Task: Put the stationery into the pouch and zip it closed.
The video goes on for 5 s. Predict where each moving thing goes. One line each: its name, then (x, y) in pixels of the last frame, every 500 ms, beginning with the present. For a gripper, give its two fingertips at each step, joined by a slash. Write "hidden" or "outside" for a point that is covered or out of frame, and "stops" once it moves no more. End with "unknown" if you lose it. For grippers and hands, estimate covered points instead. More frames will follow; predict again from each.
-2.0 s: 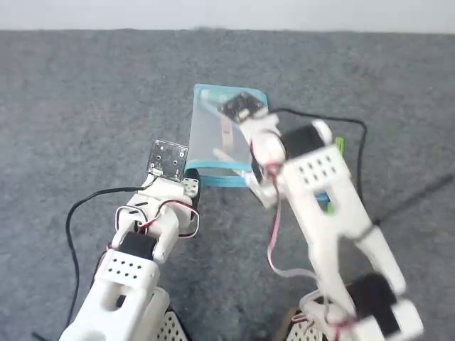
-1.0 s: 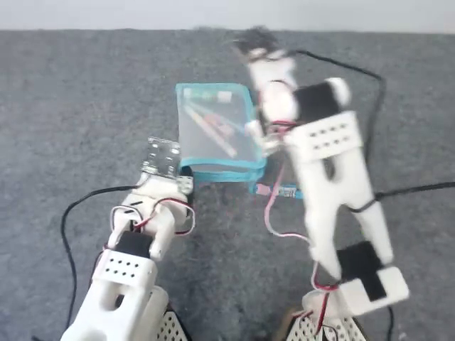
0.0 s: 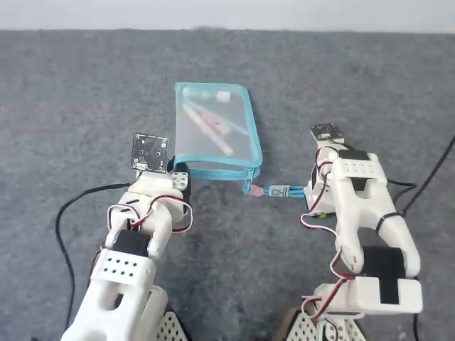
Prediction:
green and black marker: (331, 179) hidden (331, 178) (333, 174) (299, 177) (256, 203) (247, 205) (238, 171) (221, 138) (212, 127) (212, 126)
left gripper: (176, 158)/(181, 162) (176, 158)/(181, 162) (176, 158)/(181, 162) (176, 158)/(182, 162) (176, 158)/(182, 162) (176, 158)/(182, 162) (176, 158)/(182, 162) (189, 162)/(195, 165) (206, 165)/(211, 168) (206, 164)/(211, 167) (201, 163)/(206, 166)
right gripper: (319, 175)/(343, 173) (322, 178)/(342, 175) (327, 174)/(337, 173) (329, 170)/(337, 169) (304, 184)/(311, 181) (272, 220)/(278, 214) (256, 215)/(262, 209) (237, 174)/(244, 169) (224, 143)/(236, 137) (236, 132)/(253, 124) (256, 158)/(277, 149)

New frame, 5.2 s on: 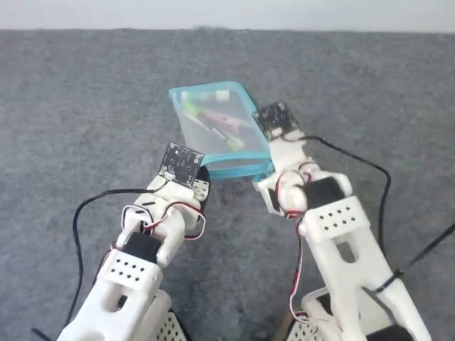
green and white glue stick: (205, 96) (205, 96) (205, 96) (205, 96) (205, 96) (205, 96) (206, 95) (209, 96) (211, 96) (213, 96) (215, 97)
light blue pen: (220, 117) (220, 117) (220, 117) (220, 117) (220, 117) (220, 117) (221, 118) (223, 118) (226, 119) (228, 120) (230, 121)
right gripper: (263, 179)/(284, 170) (284, 182)/(306, 175) (284, 182)/(306, 175) (284, 186)/(305, 179) (284, 187)/(305, 180) (284, 187)/(305, 180) (285, 187)/(306, 179) (282, 186)/(303, 179) (271, 185)/(293, 177) (261, 185)/(283, 176) (253, 186)/(276, 175)

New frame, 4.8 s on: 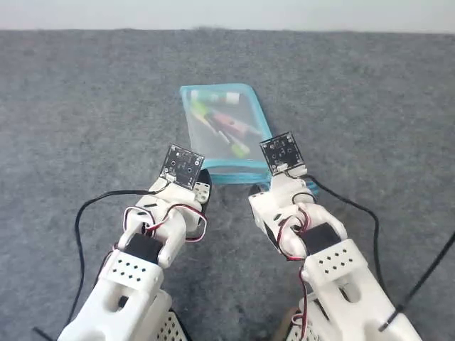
blue-trimmed mesh zipper pouch: (227, 134) (227, 134) (227, 134) (230, 134) (245, 143) (256, 149) (249, 144) (247, 142) (247, 142) (244, 138) (249, 122)
green and black marker: (220, 129) (220, 129) (219, 128) (220, 128) (235, 135) (246, 140) (239, 135) (236, 134) (236, 134) (234, 131) (244, 115)
pastel pink and yellow highlighter: (217, 132) (217, 132) (217, 131) (218, 131) (241, 136) (257, 140) (248, 139) (244, 139) (244, 139) (242, 136) hidden
green and white glue stick: (215, 97) (215, 97) (215, 97) (217, 97) (246, 106) (268, 113) (259, 109) (255, 107) (255, 107) (253, 106) (258, 92)
light blue pen: (230, 121) (230, 121) (230, 121) (231, 121) (250, 129) (265, 135) (260, 133) (258, 133) (258, 133) hidden hidden
pink eraser: (230, 123) (230, 123) (230, 122) (231, 122) (248, 132) (261, 140) (256, 137) (255, 136) (255, 136) hidden hidden
left gripper: (202, 166)/(207, 168) (202, 166)/(207, 168) (202, 166)/(207, 168) (202, 166)/(207, 168) (202, 167)/(206, 170) (201, 168)/(206, 171) (200, 168)/(205, 171) (199, 168)/(204, 170) (199, 168)/(204, 170) (197, 166)/(202, 168) (190, 162)/(206, 167)
right gripper: (255, 185)/(277, 175) (250, 187)/(274, 175) (253, 181)/(269, 173) (268, 176)/(274, 173) (247, 189)/(254, 184) (234, 200)/(244, 192) (249, 207)/(275, 180) (257, 212)/(292, 168) (254, 202)/(289, 159) (257, 182)/(276, 162) (267, 160)/(274, 156)

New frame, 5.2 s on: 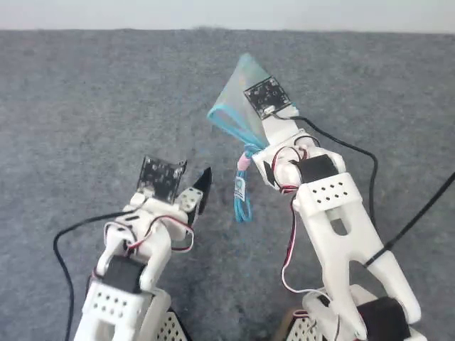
blue-trimmed mesh zipper pouch: (254, 114) (246, 121) (240, 133) (237, 141) (237, 142) (246, 139) (262, 127) (282, 112) (285, 110) (303, 108) (314, 107)
green and black marker: (251, 104) (245, 112) (239, 122) (237, 129) (238, 132) (246, 132) (260, 122) (274, 107) (278, 104) (284, 99) (288, 95)
pastel pink and yellow highlighter: hidden hidden hidden hidden hidden (246, 140) (258, 129) (272, 114) (274, 113) (296, 109) (310, 107)
green and white glue stick: (262, 83) hidden (257, 114) (256, 117) (256, 117) (263, 113) (278, 100) (283, 79) (283, 77) (311, 73) (328, 71)
light blue pen: hidden hidden hidden hidden hidden hidden (279, 117) (288, 109) (290, 105) (311, 97) (323, 92)
pink eraser: hidden hidden hidden hidden hidden hidden (276, 122) (286, 112) (289, 109) (309, 104) (321, 100)
left gripper: (186, 161)/(210, 167) (207, 170)/(235, 184) (217, 178)/(240, 194) (220, 188)/(229, 196) (211, 183)/(217, 188) (205, 180)/(211, 183) (204, 174)/(210, 177) (206, 170)/(212, 173) (208, 169)/(213, 172) (201, 169)/(206, 171) (196, 166)/(210, 172)
right gripper: (271, 152)/(277, 148) (257, 160)/(264, 156) (249, 175)/(256, 171) (246, 187)/(253, 183) (248, 188)/(255, 184) (261, 184)/(268, 179) (282, 168)/(288, 165) (306, 151)/(313, 150) (312, 148)/(324, 148) (341, 147)/(361, 150) (352, 146)/(377, 150)

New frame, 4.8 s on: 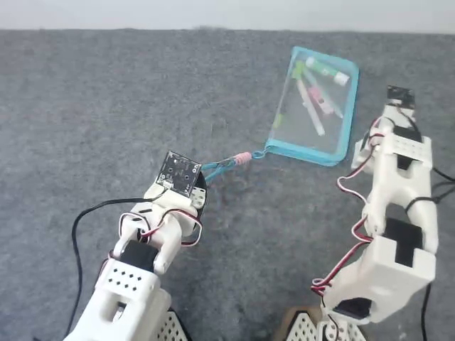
blue-trimmed mesh zipper pouch: (314, 107) (314, 107) (314, 107) (314, 107) (314, 107) (314, 107) (308, 108) (290, 120) (279, 136) (277, 149) (276, 155)
green and black marker: (288, 95) (288, 95) (288, 95) (288, 95) (288, 95) (288, 95) (284, 93) (268, 103) (256, 120) (250, 137) (248, 144)
pastel pink and yellow highlighter: (310, 107) (310, 107) (310, 107) (310, 107) (310, 107) (310, 107) (305, 107) (288, 117) (277, 133) (274, 147) (272, 153)
green and white glue stick: (328, 71) (328, 71) (328, 71) (328, 71) (328, 71) (328, 71) (326, 74) (312, 87) (299, 101) (293, 111) (291, 114)
light blue pen: (323, 92) (323, 92) (323, 92) (323, 92) (323, 92) (323, 92) (319, 95) (304, 109) (292, 123) (287, 133) (284, 136)
pink eraser: (321, 100) (321, 100) (321, 100) (321, 100) (321, 100) (321, 100) (316, 101) (299, 113) (288, 129) (285, 142) (284, 148)
left gripper: (197, 168)/(202, 171) (195, 163)/(222, 174) (188, 155)/(219, 166) (209, 147)/(237, 156) (250, 147)/(270, 159) (257, 149)/(267, 155) (250, 141)/(256, 144) (226, 149)/(231, 152) (213, 161)/(226, 167) (212, 166)/(237, 178) (182, 168)/(213, 177)
right gripper: (359, 146)/(383, 151) (342, 146)/(367, 148) (335, 150)/(360, 151) (341, 166)/(364, 167) (335, 205)/(357, 204) (334, 208)/(355, 207) stops

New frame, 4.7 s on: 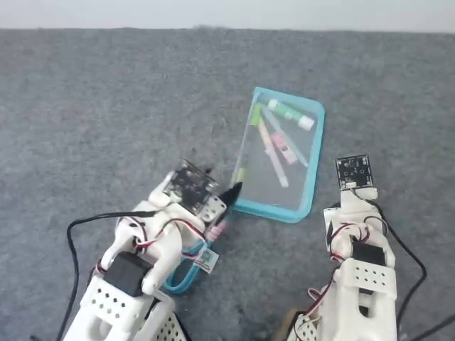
left gripper: (211, 168)/(242, 182) (162, 168)/(193, 174) (114, 168)/(145, 166) (114, 175)/(140, 173) (135, 195)/(148, 195) (145, 206)/(151, 207) stops
right gripper: (333, 212)/(354, 210) (338, 209)/(358, 207) (342, 207)/(361, 205) (340, 212)/(356, 211) (334, 228)/(344, 227) (331, 237)/(338, 236) stops

